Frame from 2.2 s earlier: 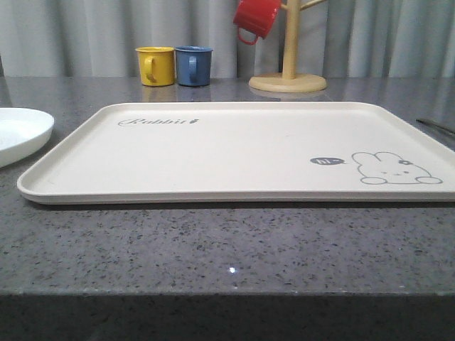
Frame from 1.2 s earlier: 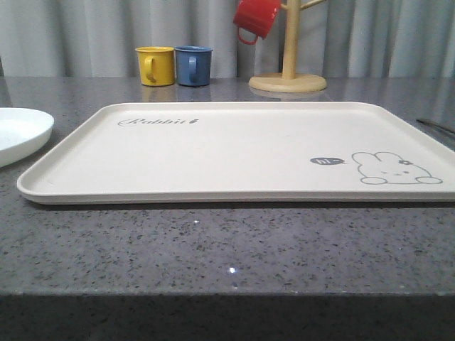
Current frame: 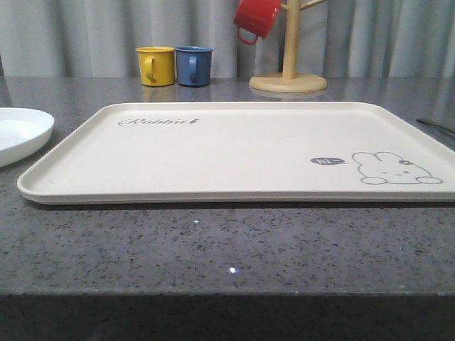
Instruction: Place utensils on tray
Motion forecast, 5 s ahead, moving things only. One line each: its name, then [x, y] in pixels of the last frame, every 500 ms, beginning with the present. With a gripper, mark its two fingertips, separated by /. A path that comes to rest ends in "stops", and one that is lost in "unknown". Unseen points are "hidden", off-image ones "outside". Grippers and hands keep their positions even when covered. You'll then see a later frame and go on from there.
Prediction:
white round plate: [20, 135] [20, 135] [20, 135] [20, 135] [20, 135] [13, 133] [39, 115] [124, 79] [163, 93] [176, 134] [178, 140]
robot's left gripper: outside outside outside outside outside outside outside outside [228, 108]/[229, 108] [236, 139]/[242, 142] [243, 77]/[270, 83]

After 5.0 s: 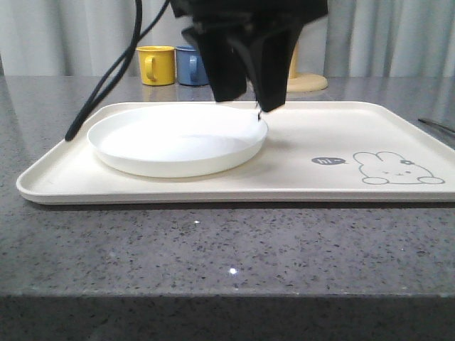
robot's left gripper: [244, 86]/[271, 93] [80, 50]/[89, 52] outside outside outside stops
robot's right gripper: outside outside outside outside outside outside outside outside [453, 122]/outside outside outside

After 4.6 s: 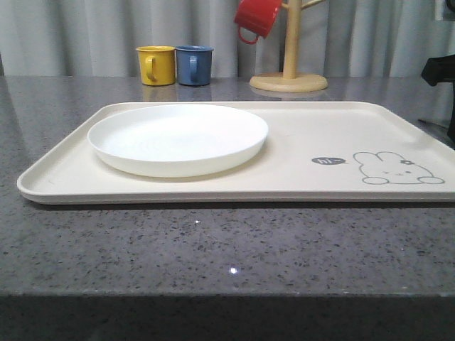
metal fork: [438, 126] [438, 118] [424, 83] [365, 95] [326, 130] [318, 149] stops
robot's right gripper: outside outside outside [331, 81]/[338, 82] [311, 128]/[318, 129] [305, 134]/[323, 137] [339, 55]/[371, 53] outside outside outside outside

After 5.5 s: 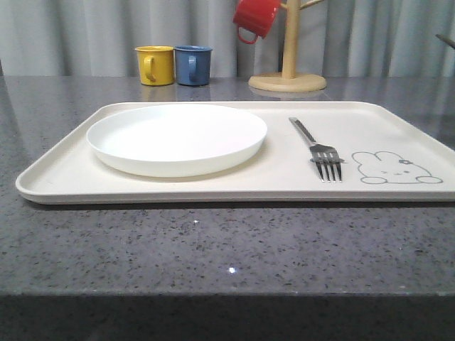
pair of metal chopsticks: [447, 41] [394, 108] [366, 146] [366, 151] stops
robot's right gripper: outside [375, 98]/[389, 99] [350, 132]/[363, 134] [355, 136]/[368, 138] [342, 87]/[373, 89] [419, 27]/[454, 26] outside outside outside outside outside

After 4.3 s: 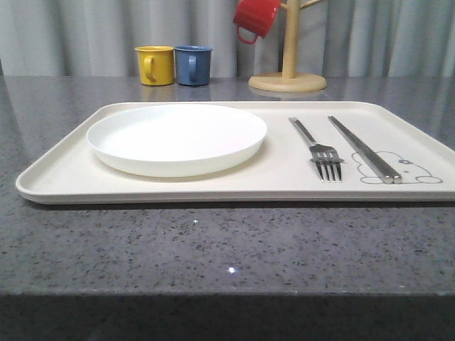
metal spoon: hidden hidden hidden [420, 96] [419, 118] [418, 132] [414, 149] stops
robot's right gripper: outside outside outside [399, 80]/[407, 81] [399, 105]/[407, 105] [397, 112]/[405, 112] [391, 133]/[399, 133] [378, 127]/[410, 130] [406, 23]/[428, 24] outside outside

